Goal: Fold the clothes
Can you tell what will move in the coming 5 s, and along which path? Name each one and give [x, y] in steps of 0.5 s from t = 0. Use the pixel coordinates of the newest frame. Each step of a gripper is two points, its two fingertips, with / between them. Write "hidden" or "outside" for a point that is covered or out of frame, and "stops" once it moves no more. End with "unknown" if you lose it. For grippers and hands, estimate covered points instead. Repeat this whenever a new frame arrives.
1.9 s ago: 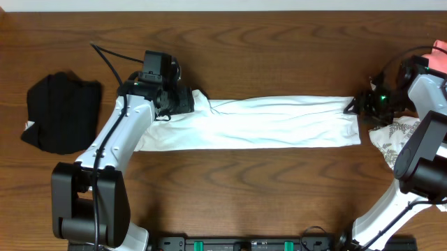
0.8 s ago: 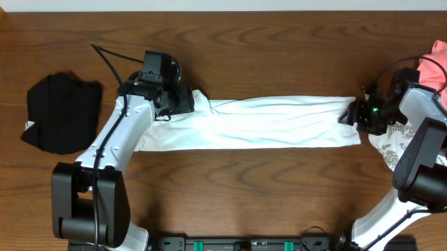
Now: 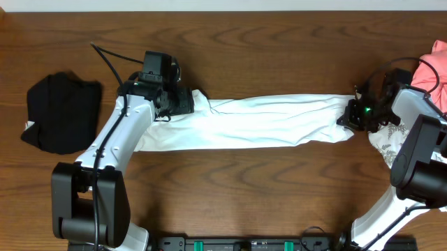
white garment: [240, 123] [246, 120] [259, 119] [259, 119] [259, 119] [258, 119] [259, 119] [259, 119] [259, 119] [265, 117] [287, 113]
robot's right gripper: [339, 122]/[339, 122] [350, 114]/[350, 114] [357, 115]/[367, 120] [357, 114]/[367, 121] [354, 106]/[363, 114] [356, 110]/[356, 110] [360, 110]/[366, 115] [357, 103]/[369, 116] [354, 108]/[357, 112] [356, 109]/[356, 109] [390, 85]/[390, 85]

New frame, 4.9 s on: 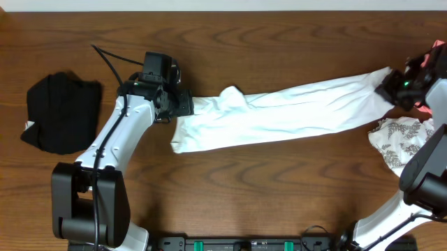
white garment: [283, 113] [298, 112] [274, 116] [269, 117] [266, 117] [265, 117] [265, 117] [265, 117] [265, 117] [265, 117] [259, 119]
robot's right gripper: [380, 89]/[380, 89] [388, 90]/[388, 90] [330, 87]/[330, 87] [303, 96]/[303, 96] [293, 114]/[294, 114] [283, 110]/[286, 109] [280, 104]/[283, 104] [259, 103]/[268, 101] [286, 91]/[292, 92] [295, 90]/[301, 92] [275, 100]/[282, 102]

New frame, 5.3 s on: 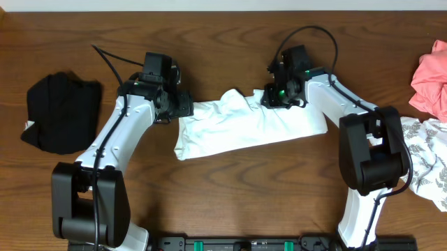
white garment: [250, 121] [250, 121] [250, 121] [250, 121] [251, 121] [252, 121] [249, 119] [238, 118] [211, 120] [203, 118] [195, 116]
robot's left gripper: [174, 109]/[193, 106] [174, 109]/[193, 106] [174, 109]/[193, 107] [171, 113]/[195, 110] [177, 126]/[201, 121] [188, 132]/[204, 128] [194, 132]/[195, 131] [180, 124]/[181, 124] [140, 129]/[141, 128] [107, 114]/[108, 114] [142, 99]/[143, 99]
robot's right gripper: [262, 102]/[268, 102] [276, 95]/[283, 96] [296, 96]/[304, 97] [298, 105]/[306, 106] [298, 105]/[306, 106] [298, 105]/[307, 106] [298, 105]/[307, 107] [294, 97]/[303, 98] [313, 77]/[323, 78] [327, 81]/[336, 83] [327, 83]/[336, 85]

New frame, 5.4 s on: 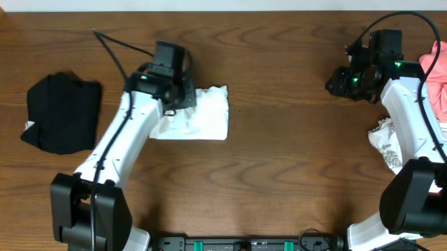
white garment: [189, 114] [193, 114] [205, 114] [207, 113] [207, 113] [207, 113] [207, 113] [207, 113] [208, 112] [215, 112] [225, 113]
robot's left gripper: [184, 96]/[185, 96] [203, 107]/[204, 107] [219, 110]/[221, 110] [241, 116]/[253, 118] [202, 91]/[215, 91] [164, 89]/[178, 87] [158, 92]/[172, 89] [158, 93]/[172, 90] stops
robot's right gripper: [326, 85]/[335, 87] [326, 86]/[335, 89] [326, 87]/[335, 89] [325, 87]/[335, 89] [300, 85]/[309, 85] [242, 105]/[253, 100] [222, 120]/[233, 117] [220, 118]/[232, 115] [221, 124]/[221, 124] [235, 109]/[235, 109] [245, 120]/[247, 120]

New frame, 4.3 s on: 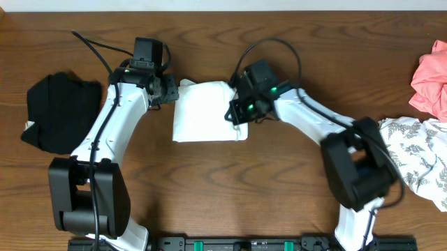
white garment: [210, 112] [221, 112] [230, 114] [237, 114] [240, 113] [240, 113] [242, 113] stops
robot's right gripper: [227, 116]/[227, 116] [241, 117]/[243, 117] [252, 118]/[261, 117] [268, 112]/[276, 112] [263, 74]/[263, 74] [222, 90]/[223, 89] [241, 88]/[246, 89] [241, 89]/[248, 90] [268, 78]/[275, 79] [266, 114]/[272, 115] [267, 120]/[273, 121]

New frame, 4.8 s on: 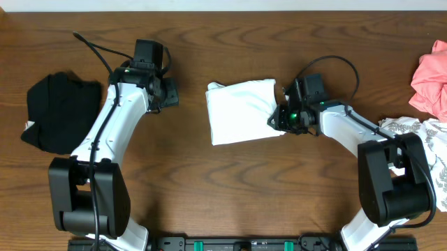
white garment: [244, 112] [244, 112] [244, 112] [244, 113] [244, 113] [244, 113] [244, 113] [244, 114] [236, 133] [233, 141] [233, 142]
robot's right gripper: [269, 122]/[276, 124] [260, 92]/[269, 93] [259, 87]/[269, 89] [259, 95]/[269, 96] [271, 77]/[283, 75] [266, 100]/[275, 98] [235, 95]/[242, 89] [226, 105]/[234, 100] [213, 133]/[219, 126] [219, 140]/[229, 126] [245, 146]/[254, 138]

